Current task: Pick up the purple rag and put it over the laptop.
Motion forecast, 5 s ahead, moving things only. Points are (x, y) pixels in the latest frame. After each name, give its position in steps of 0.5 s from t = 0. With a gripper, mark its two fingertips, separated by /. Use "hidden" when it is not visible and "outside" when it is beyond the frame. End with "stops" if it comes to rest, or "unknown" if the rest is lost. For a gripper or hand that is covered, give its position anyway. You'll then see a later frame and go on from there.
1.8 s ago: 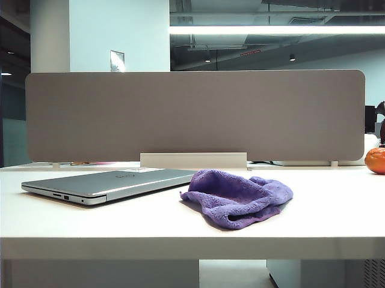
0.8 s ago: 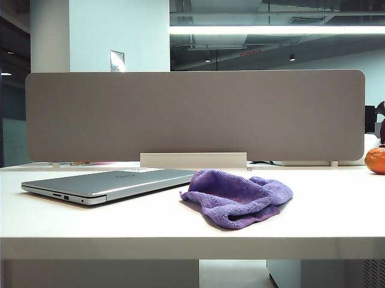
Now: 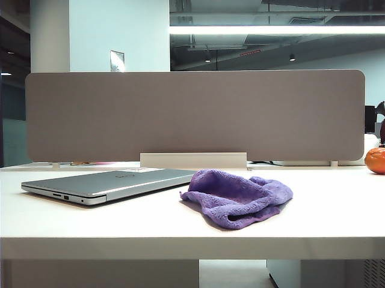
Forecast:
purple rag: (236, 199) (236, 199) (236, 199) (236, 199) (236, 199) (236, 199) (236, 199) (236, 199) (236, 200) (243, 201) (247, 200)
robot's left gripper: outside outside outside (30, 13)/(30, 12) (139, 59)/(140, 59) (206, 108)/(207, 108) (234, 144)/(235, 143) (231, 161)/(237, 160) (224, 178)/(271, 171) (229, 202)/(277, 202) (246, 206)/(248, 206)

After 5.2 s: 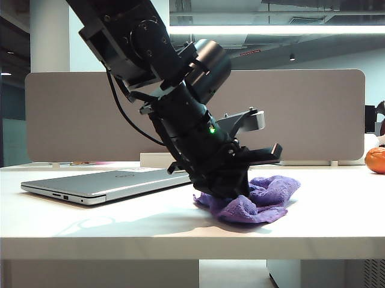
purple rag: (248, 199) (257, 159) (204, 140) (145, 137) (122, 155) (116, 170) stops
robot's left gripper: (247, 206)/(248, 206) (251, 142)/(252, 142) (196, 117)/(197, 117) (138, 115)/(139, 115) (121, 143)/(123, 143) (95, 161)/(129, 168) (97, 131)/(131, 137) (121, 109)/(125, 109) (114, 80)/(115, 80) (86, 53)/(87, 53) (41, 29)/(42, 29)

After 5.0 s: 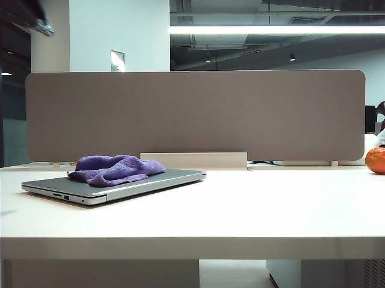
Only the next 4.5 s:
robot's left gripper: (44, 31)/(45, 31) outside outside outside outside outside outside outside stops

